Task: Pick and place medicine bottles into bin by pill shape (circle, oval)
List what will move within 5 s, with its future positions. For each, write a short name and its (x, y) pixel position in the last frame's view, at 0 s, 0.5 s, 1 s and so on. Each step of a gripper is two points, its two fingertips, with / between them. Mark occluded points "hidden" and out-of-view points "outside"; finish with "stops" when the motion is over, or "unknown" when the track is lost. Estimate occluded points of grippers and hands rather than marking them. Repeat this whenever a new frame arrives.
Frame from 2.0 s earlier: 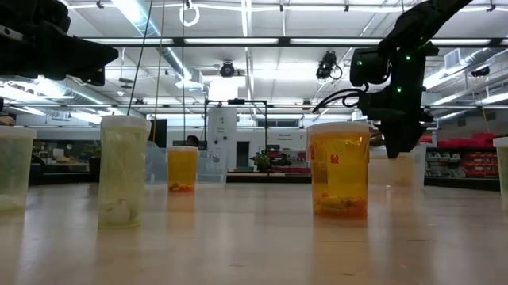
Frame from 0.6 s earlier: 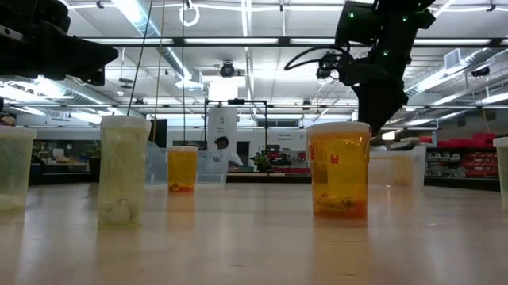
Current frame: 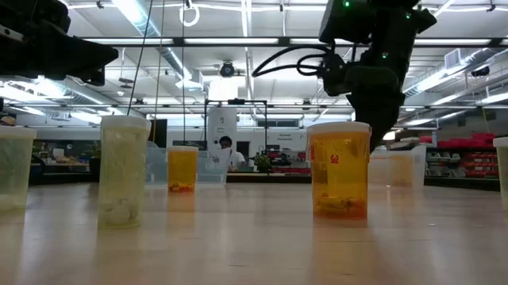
wide amber pill bottle: (339, 170) (339, 170) (340, 170) (340, 170) (341, 168) (344, 163) (346, 158) (344, 131) (342, 102) (341, 90) (343, 97)
robot's right gripper: (358, 153)/(364, 157) (311, 126)/(316, 135) (290, 114)/(288, 126) (321, 121)/(301, 130) (340, 138)/(311, 142) (345, 158)/(321, 156) (345, 147)/(326, 147) (354, 129)/(336, 128) (347, 83)/(339, 86) (336, 78)/(340, 82) (338, 91)/(341, 93)

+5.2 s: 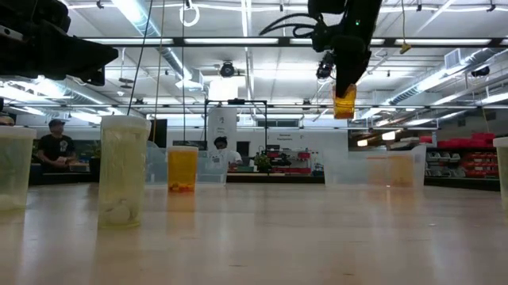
wide amber pill bottle: (344, 101) (345, 127) (344, 149) (348, 158) (351, 168) stops
robot's right gripper: (339, 96)/(343, 97) (339, 123)/(345, 123) (337, 146)/(344, 146) (347, 161)/(354, 160) (346, 161)/(354, 160) (345, 155)/(353, 154) (338, 132)/(344, 132) (320, 117)/(325, 119) (290, 101)/(298, 107) (242, 102)/(253, 107) (225, 98)/(236, 104)

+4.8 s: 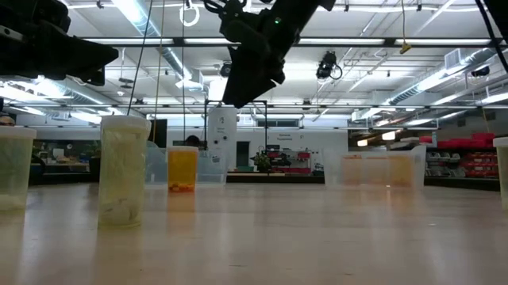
robot's left gripper: (118, 56)/(112, 53) (118, 56)/(113, 53) (118, 56)/(113, 53) (119, 63)/(114, 60) (119, 63)/(114, 61) (119, 63)/(114, 60) (120, 59)/(115, 54) (140, 87)/(138, 84) (130, 119)/(126, 115) (106, 128)/(85, 117) (113, 127)/(82, 114)
robot's right gripper: (227, 102)/(238, 107) (214, 76)/(225, 88) (175, 53)/(191, 73) (108, 59)/(136, 79) (138, 87)/(158, 93) (230, 108)/(233, 103) (297, 86)/(298, 88) (334, 88)/(334, 92) (339, 94)/(339, 96) stops

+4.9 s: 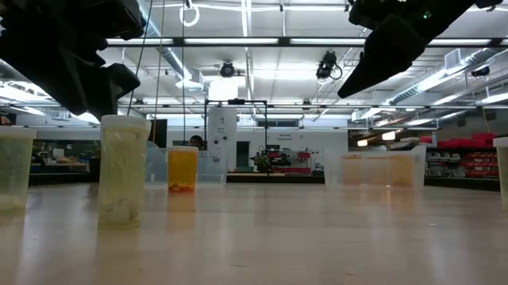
slim amber pill bottle: hidden hidden hidden hidden hidden (137, 141) (170, 135) (195, 130) (201, 130) (205, 132) (199, 146)
robot's left gripper: (112, 127)/(82, 114) (121, 130)/(89, 121) (124, 149)/(86, 145) (133, 149)/(102, 146) (133, 160)/(110, 161) (132, 150)/(115, 150) (177, 128)/(166, 128) (206, 122)/(202, 121) (211, 122)/(211, 122) (202, 128)/(205, 129) (199, 150)/(203, 152)

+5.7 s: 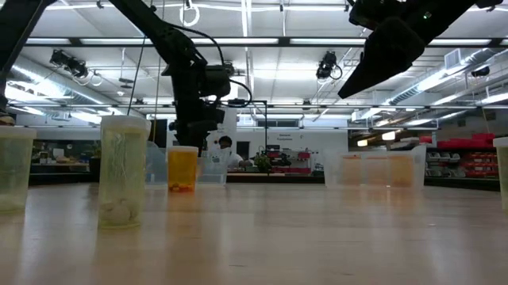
robot's left gripper: (194, 162)/(198, 163) (193, 163)/(198, 165) (193, 162)/(200, 165) (197, 147)/(204, 149) (204, 133)/(208, 133) (211, 125)/(210, 123) (198, 115)/(185, 106) (188, 93)/(164, 74) (166, 102)/(117, 75) (156, 126)/(96, 108) (159, 143)/(99, 137)

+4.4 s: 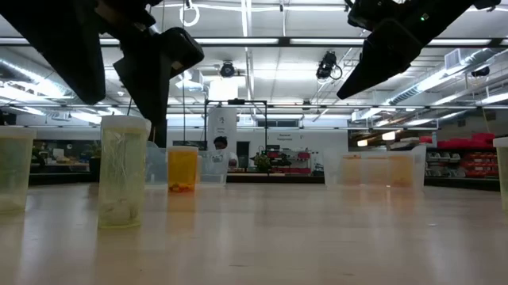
pale yellow translucent pill bottle: (123, 171) (122, 171) (122, 171) (127, 170) (131, 161) (146, 117) (161, 72) (181, 30) (201, 49) (209, 83) (215, 105)
robot's left gripper: (155, 124)/(96, 103) (160, 142)/(100, 136) (153, 143)/(107, 139) (147, 142)/(115, 139) (149, 142)/(117, 139) (162, 100)/(131, 92) (178, 53)/(151, 42) (192, 14)/(169, 2) (212, 38)/(197, 32) (213, 74)/(205, 72) (220, 95)/(216, 95)
robot's right gripper: (339, 97)/(340, 98) (339, 97)/(340, 98) (339, 98)/(340, 99) (339, 98)/(340, 99) (339, 98)/(340, 99) (339, 98)/(340, 99) (339, 98)/(340, 99) (339, 98)/(340, 99) (339, 98)/(340, 99) (343, 97)/(343, 98) (376, 87)/(374, 88)

